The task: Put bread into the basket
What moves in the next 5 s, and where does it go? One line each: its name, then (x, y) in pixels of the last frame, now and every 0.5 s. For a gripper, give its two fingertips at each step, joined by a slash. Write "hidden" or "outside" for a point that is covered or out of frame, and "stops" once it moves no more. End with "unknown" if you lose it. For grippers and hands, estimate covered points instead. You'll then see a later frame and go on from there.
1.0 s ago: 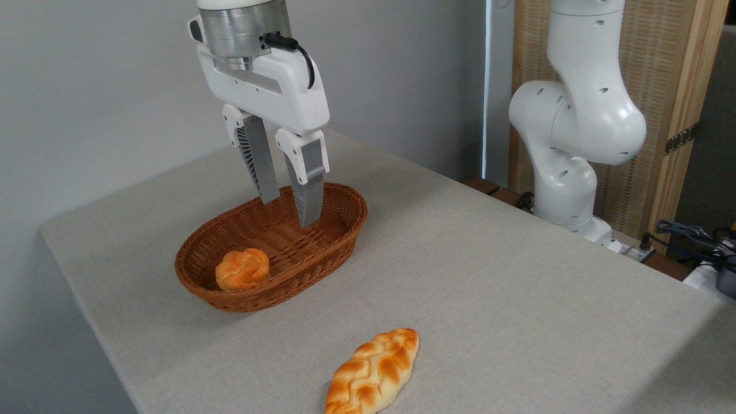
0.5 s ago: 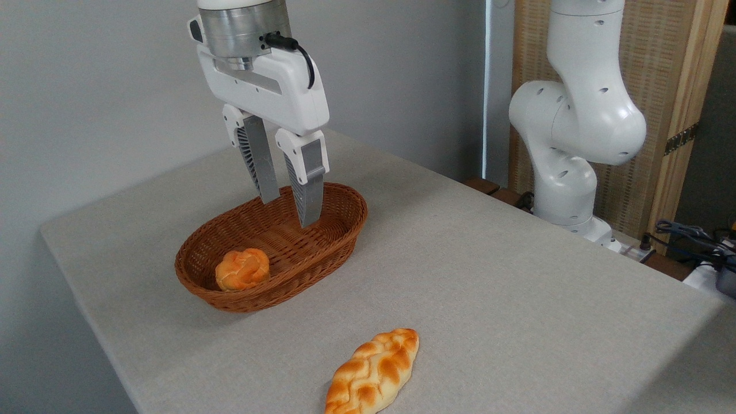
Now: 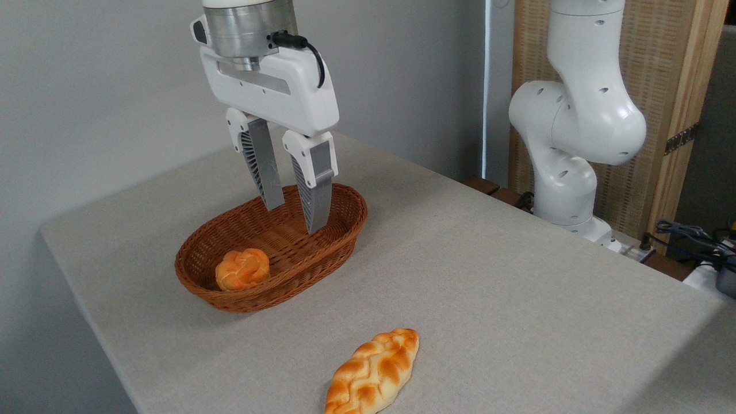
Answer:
long braided bread: (373, 374) (373, 374) (373, 374) (373, 374) (373, 374) (373, 374) (373, 374) (373, 374) (367, 350) (359, 321) (349, 292)
robot gripper: (276, 207)/(317, 231) (315, 248)/(368, 270) (339, 325)/(394, 351) (346, 334)/(398, 360) (351, 338)/(401, 366) (358, 347)/(406, 376) (355, 356)/(401, 386) (348, 362)/(393, 395) (344, 338)/(384, 367) (341, 305)/(374, 329) (334, 274)/(362, 293)

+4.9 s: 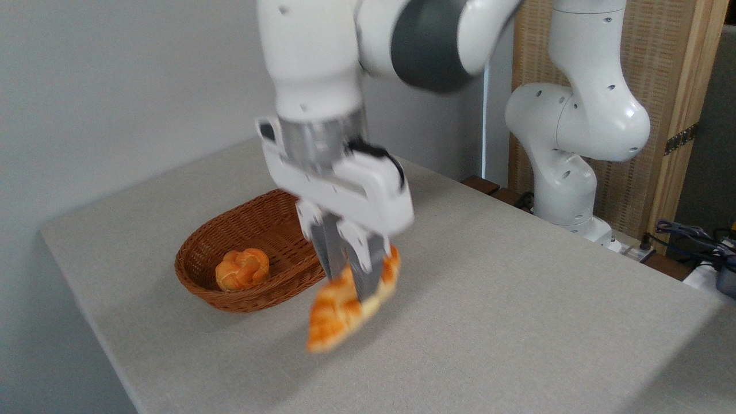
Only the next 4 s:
long braided bread: (353, 298) (332, 269) (310, 240) (293, 216) (289, 216) (289, 227) (292, 244) stops
robot gripper: (338, 279)/(367, 299) (319, 254)/(343, 270) (299, 229)/(319, 242) (283, 209)/(300, 219) (280, 209)/(298, 220) (274, 206)/(296, 220) (250, 194)/(282, 214) (255, 185)/(294, 208) (272, 189)/(311, 212)

